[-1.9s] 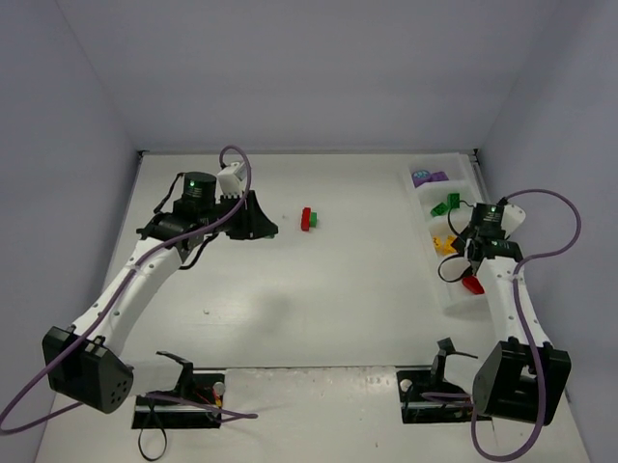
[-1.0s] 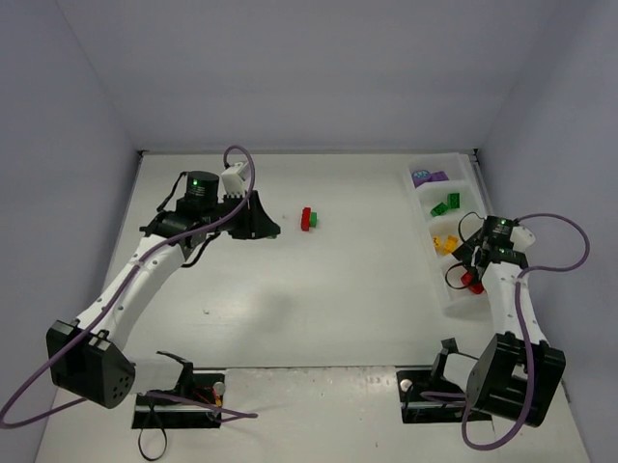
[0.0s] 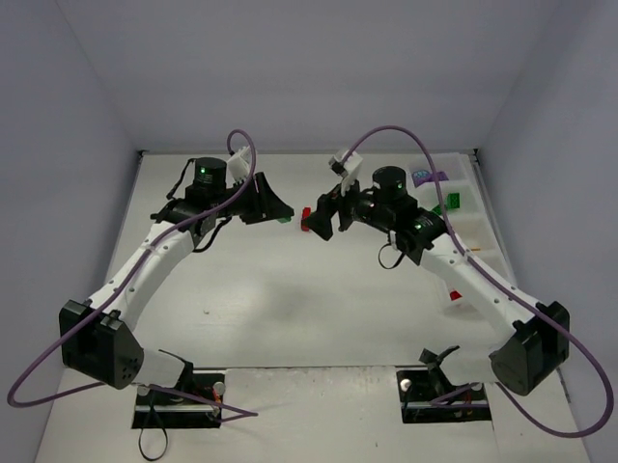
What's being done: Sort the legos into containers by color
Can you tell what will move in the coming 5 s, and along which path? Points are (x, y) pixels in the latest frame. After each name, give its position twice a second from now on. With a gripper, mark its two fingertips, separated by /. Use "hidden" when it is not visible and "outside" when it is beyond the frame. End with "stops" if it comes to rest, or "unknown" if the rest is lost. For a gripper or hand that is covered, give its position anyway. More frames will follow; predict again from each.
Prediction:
green lego brick: (284, 217) (285, 219) (285, 221) (289, 228) hidden hidden hidden (430, 210) hidden hidden hidden
robot's left gripper: (287, 214)/(292, 213) (287, 217)/(292, 216) (290, 218)/(294, 217) (287, 218)/(295, 216) (251, 217)/(276, 211) (220, 249)/(248, 243) (219, 249)/(248, 244) (229, 242)/(257, 238) (251, 222)/(276, 219) (294, 224)/(311, 224) (297, 226)/(309, 227)
robot's right gripper: (302, 222)/(318, 203) (283, 228)/(292, 210) (279, 231)/(285, 217) (282, 227)/(286, 219) (335, 228)/(342, 223) (430, 184)/(439, 186) (432, 197)/(440, 200) (425, 193)/(439, 197) (378, 193)/(393, 194) (369, 222)/(391, 224) (367, 229)/(396, 231)

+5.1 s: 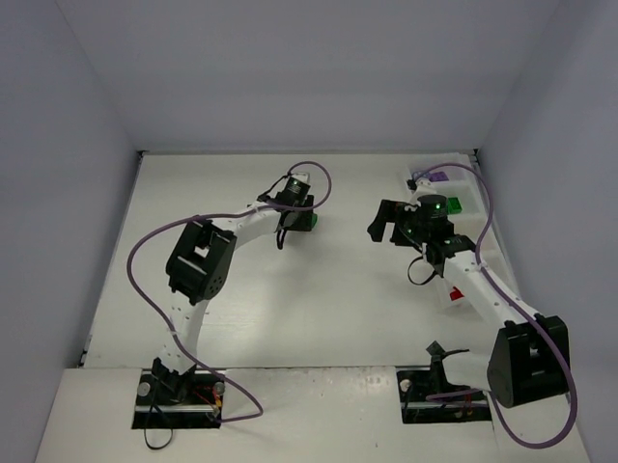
long red lego brick: hidden hidden (302, 198) (299, 197) (296, 198) (294, 198) (285, 200) (280, 205) (281, 224) (288, 229) (293, 208)
small green lego brick: (313, 219) (311, 220) (305, 203) hidden (302, 205) (305, 204) (342, 199) (413, 194) (436, 200) (434, 204) hidden
robot's left gripper: (297, 226)/(309, 226) (302, 224)/(306, 225) (298, 211)/(302, 212) (296, 209)/(300, 210) (294, 210)/(298, 211) (292, 211)/(296, 212) (283, 213)/(287, 213) (276, 218)/(280, 218) (274, 236)/(278, 237) (280, 241)/(283, 242) (286, 220)/(290, 221)
robot's right gripper: (368, 230)/(396, 232) (366, 230)/(382, 230) (328, 204)/(346, 206) (300, 202)/(314, 205) (295, 202)/(306, 204) (296, 202)/(301, 202) (322, 203)/(328, 204) (416, 188)/(423, 192) (436, 191)/(443, 195) (421, 183)/(440, 192) (332, 182)/(351, 184)

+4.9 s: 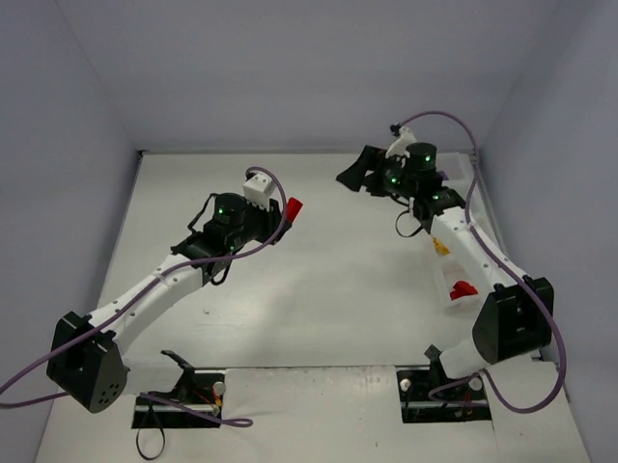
long red lego brick: (293, 209) (295, 203) (295, 204) (343, 214) hidden (467, 274) hidden hidden hidden hidden hidden
robot's left gripper: (286, 221)/(289, 222) (290, 214)/(294, 216) (292, 216)/(296, 217) (278, 218)/(301, 226) (271, 222)/(296, 229) (268, 225)/(293, 232) (260, 228)/(286, 235) (238, 231)/(265, 235) (199, 239)/(231, 238) (185, 252)/(217, 246) (185, 255)/(217, 249)
robot's right gripper: (338, 178)/(357, 181) (291, 205)/(306, 206) (290, 206)/(294, 206) (340, 210)/(348, 210) (428, 232)/(436, 237) (476, 262)/(483, 270) (465, 243)/(487, 264) (401, 210)/(436, 212) (368, 238)/(394, 221) (366, 269)/(386, 240) (364, 277)/(383, 249)

